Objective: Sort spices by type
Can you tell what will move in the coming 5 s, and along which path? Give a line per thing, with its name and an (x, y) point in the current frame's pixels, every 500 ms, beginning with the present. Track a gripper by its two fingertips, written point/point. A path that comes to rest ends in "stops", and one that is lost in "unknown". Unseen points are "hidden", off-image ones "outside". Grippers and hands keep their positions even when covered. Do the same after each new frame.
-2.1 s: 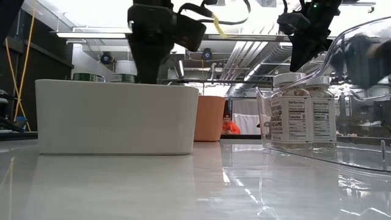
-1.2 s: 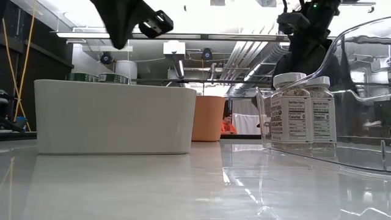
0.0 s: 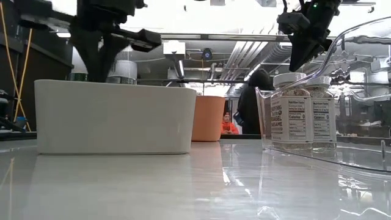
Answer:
white plastic bin: (115, 117) (115, 117) (115, 117) (115, 117) (109, 117) (105, 117) stops
green-lidded spice jar: (122, 111) (122, 111) (122, 111) (116, 111) (106, 111) (102, 111) stops
green-lidded spice jar: (85, 111) (85, 111) (85, 111) (84, 111) (76, 111) (71, 111) stops
robot's left gripper: (101, 90)/(101, 90) (182, 54)/(182, 54) (165, 98)/(165, 98) (150, 98)/(150, 98) (138, 99)/(138, 99) (117, 81)/(117, 81) (108, 83)/(108, 83) (108, 88)/(108, 88) (104, 97)/(104, 97) (102, 97)/(102, 97) (136, 40)/(136, 40)

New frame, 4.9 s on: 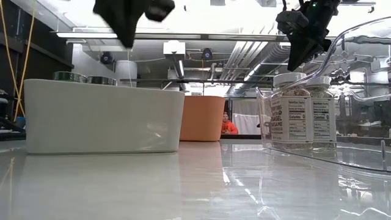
white plastic bin: (104, 117) (104, 117) (104, 117) (91, 117) (84, 117) stops
robot's left gripper: (129, 51)/(129, 51) (153, 87)/(153, 87) (161, 120)/(161, 120) (161, 117)/(161, 117) (179, 52)/(179, 52) (141, 10)/(141, 10) (111, 35)/(111, 35) (109, 45)/(109, 45) stops
robot's right gripper: (290, 71)/(290, 71) (290, 71)/(290, 71) (290, 71)/(290, 71) (290, 71)/(290, 71) (289, 71)/(289, 71) (284, 69)/(285, 69) (282, 64)/(282, 64) (298, 55)/(298, 55) (292, 51)/(292, 51) (300, 56)/(300, 56) (303, 84)/(303, 84)

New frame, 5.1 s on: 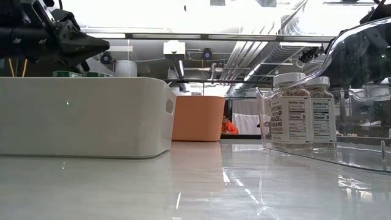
robot's left gripper: (109, 45)/(109, 45) (107, 43)/(107, 43) (91, 14)/(91, 14) (94, 24)/(94, 24) (97, 43)/(97, 43) stops
robot's right gripper: (303, 84)/(303, 84) (304, 83)/(304, 83) (304, 83)/(304, 83) (304, 83)/(304, 83) (304, 83)/(304, 83) (304, 83)/(304, 83) (305, 77)/(305, 77) (310, 56)/(310, 56) stops

